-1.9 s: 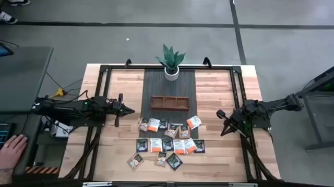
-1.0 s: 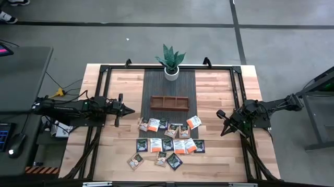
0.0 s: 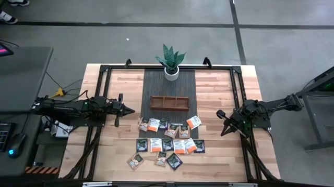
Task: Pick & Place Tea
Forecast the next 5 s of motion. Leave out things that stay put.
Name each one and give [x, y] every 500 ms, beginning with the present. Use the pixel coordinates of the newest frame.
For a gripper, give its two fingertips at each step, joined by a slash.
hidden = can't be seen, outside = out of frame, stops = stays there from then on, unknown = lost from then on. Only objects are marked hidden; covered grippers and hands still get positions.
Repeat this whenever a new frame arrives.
robot's right gripper: [222, 136]/[222, 136] [222, 136]/[222, 136] [222, 136]/[222, 136] [223, 135]/[223, 135] [214, 123]/[214, 123] [212, 100]/[212, 100] [204, 97]/[204, 97] [205, 106]/[209, 103] [202, 117]/[206, 115] [201, 118]/[205, 117] [199, 120]/[203, 118]

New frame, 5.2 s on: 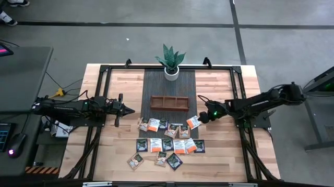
robot's right gripper: [197, 120]/[201, 119] [197, 121]/[201, 119] [198, 123]/[202, 122] [197, 124]/[201, 123] [199, 125]/[202, 124] [200, 125]/[202, 124] [200, 125]/[203, 124] [200, 124]/[203, 123] [203, 124]/[203, 124] [204, 119]/[204, 119] [201, 114]/[201, 114]

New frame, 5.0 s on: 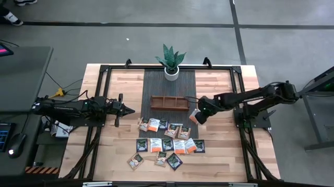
white and orange tea packet: [195, 116] [194, 111] hidden hidden hidden hidden hidden hidden [182, 99] stops
robot's right gripper: [201, 114]/[201, 114] [201, 108]/[201, 108] [197, 100]/[197, 100] [191, 97]/[191, 97] [186, 95]/[186, 95] [185, 97]/[185, 97] [186, 98]/[187, 97] [185, 100]/[186, 94] [180, 123]/[180, 117] [174, 125]/[175, 119] [173, 128]/[174, 122]

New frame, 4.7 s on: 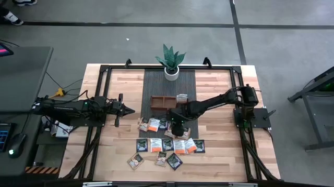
robot's right gripper: [173, 126]/[174, 121] [171, 129]/[172, 123] [170, 128]/[171, 122] [171, 130]/[172, 125] [172, 128]/[172, 127] [171, 127]/[171, 127] [170, 121]/[170, 121] [168, 106]/[168, 106] [169, 96]/[169, 96] stops

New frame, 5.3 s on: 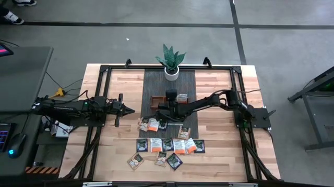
robot's right gripper: [169, 95]/[169, 95] [168, 98]/[167, 95] [166, 98]/[166, 93] [173, 105]/[174, 99] [183, 127]/[184, 121] [187, 132]/[188, 126] [187, 132]/[189, 126] [188, 132]/[189, 128] [188, 130]/[188, 130] [186, 127]/[186, 127] [182, 121]/[182, 121]

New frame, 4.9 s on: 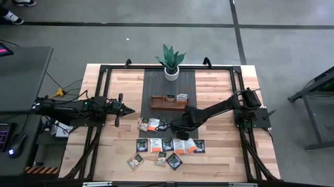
robot's right gripper: [183, 122]/[183, 122] [178, 113]/[178, 113] [175, 98]/[175, 98] [173, 94]/[173, 94] [172, 97]/[172, 97] [172, 98]/[173, 94] [181, 103]/[182, 98] [201, 117]/[203, 112] [205, 137]/[206, 131] [203, 144]/[203, 138] [200, 144]/[201, 139]

